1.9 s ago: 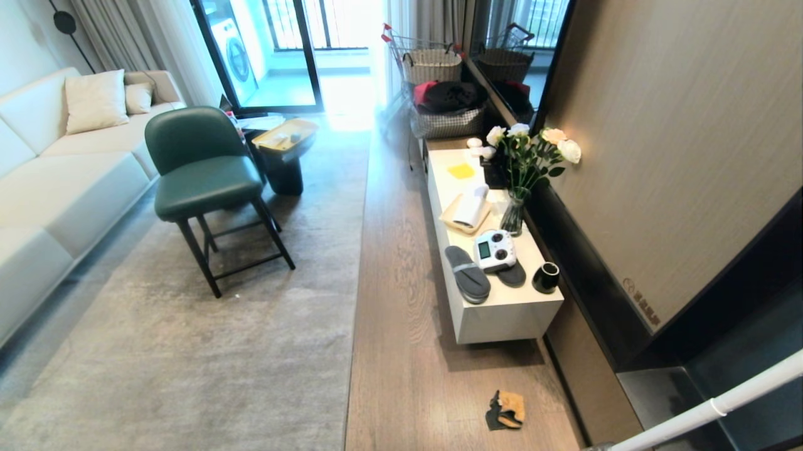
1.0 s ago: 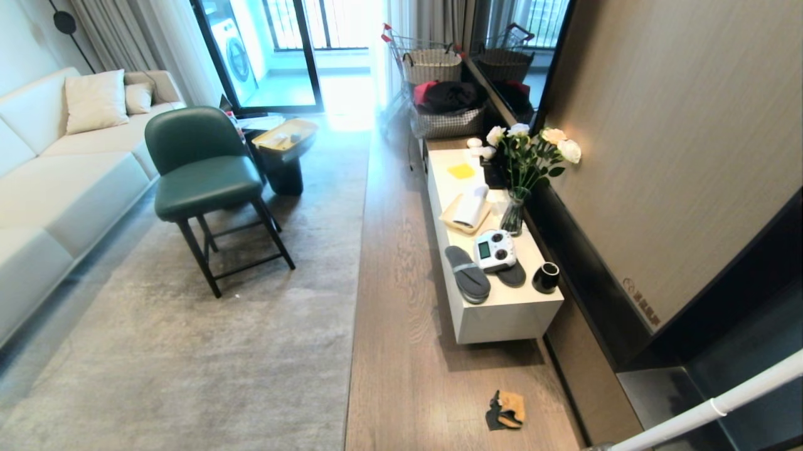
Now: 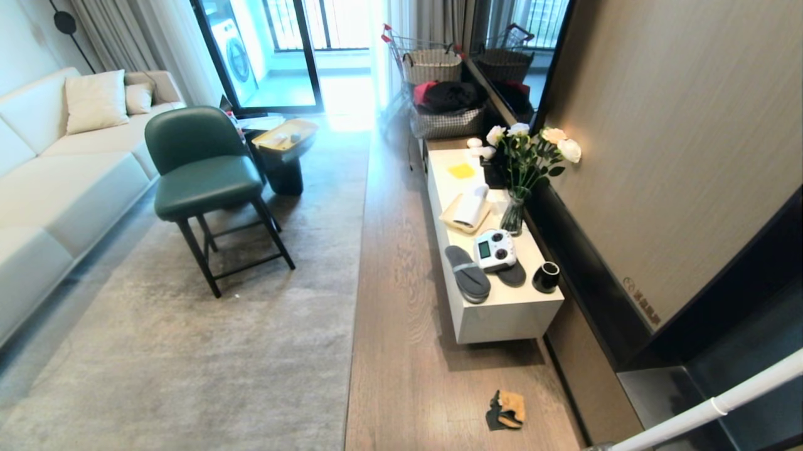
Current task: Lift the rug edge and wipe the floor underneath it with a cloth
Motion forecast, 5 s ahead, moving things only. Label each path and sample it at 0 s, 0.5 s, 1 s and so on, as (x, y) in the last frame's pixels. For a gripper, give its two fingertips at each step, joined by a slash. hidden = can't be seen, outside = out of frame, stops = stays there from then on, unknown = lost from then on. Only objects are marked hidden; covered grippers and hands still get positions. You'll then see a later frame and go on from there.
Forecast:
orange and dark gray cloth: (506, 411) (507, 410) (508, 407) (509, 405) (512, 401) (515, 397) (519, 390) (524, 383) (529, 373) (534, 366) (534, 365)

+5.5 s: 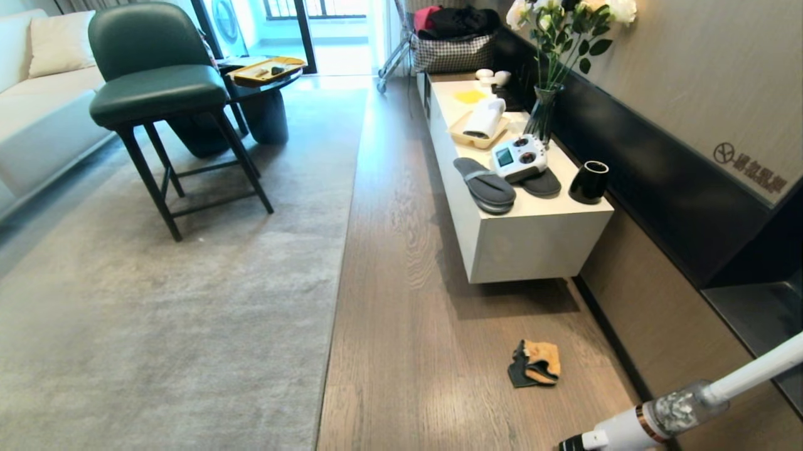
orange and dark gray cloth: (534, 365) (535, 364) (536, 363) (536, 359) (538, 345) (542, 327) (546, 308) (552, 291) (558, 275) (568, 259) (580, 242)

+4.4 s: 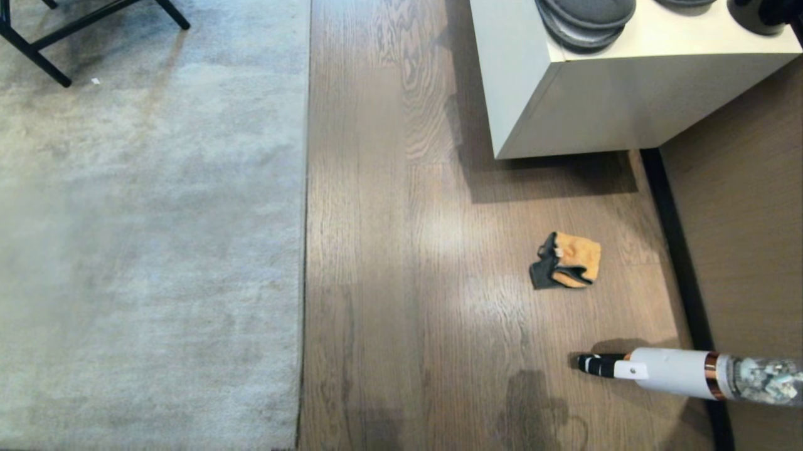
orange and dark gray cloth: (566, 262) (578, 245) (592, 229) (610, 212) (635, 194) (652, 183) stops

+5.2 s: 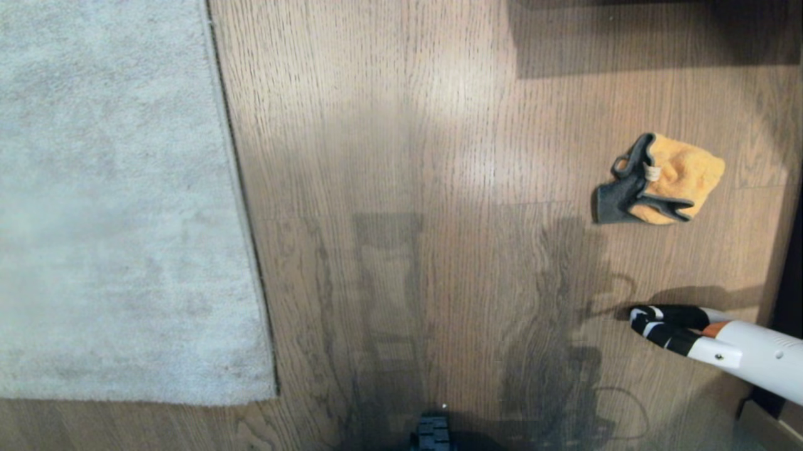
robot's right gripper: outside (799, 380)/outside (717, 367)/(750, 319) (663, 292)/(716, 254) (670, 260)/(734, 228) (669, 234)/(737, 206) (671, 205)/(745, 180) (687, 203)/(762, 181) (672, 202)/(743, 182) (654, 197)/(721, 176) (637, 195)/(701, 173)

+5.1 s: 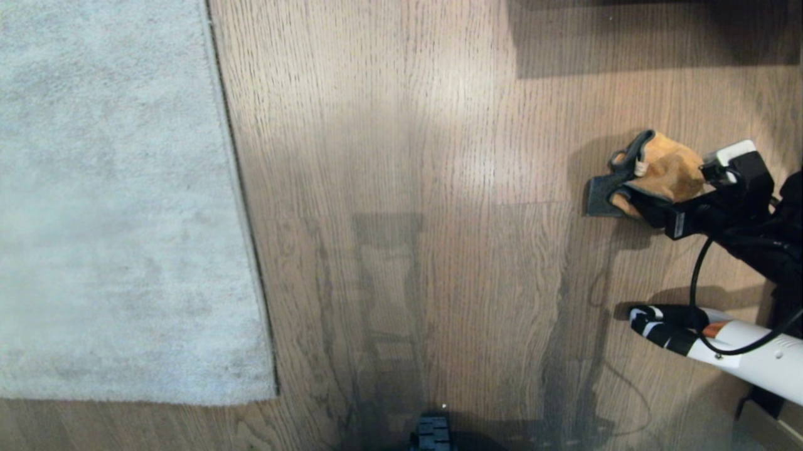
orange and dark gray cloth: (647, 175) (646, 175) (645, 174) (649, 169) (667, 160) (700, 158) (737, 187) (756, 251) (767, 344) (764, 401) (766, 425)
robot's right gripper: (635, 195)/(698, 173) (633, 195)/(696, 173) (642, 191)/(679, 177) (661, 180)/(671, 176) (680, 173)/(691, 170) (713, 169)/(726, 164) (763, 196)/(778, 192) (795, 262)/outside outside outside outside

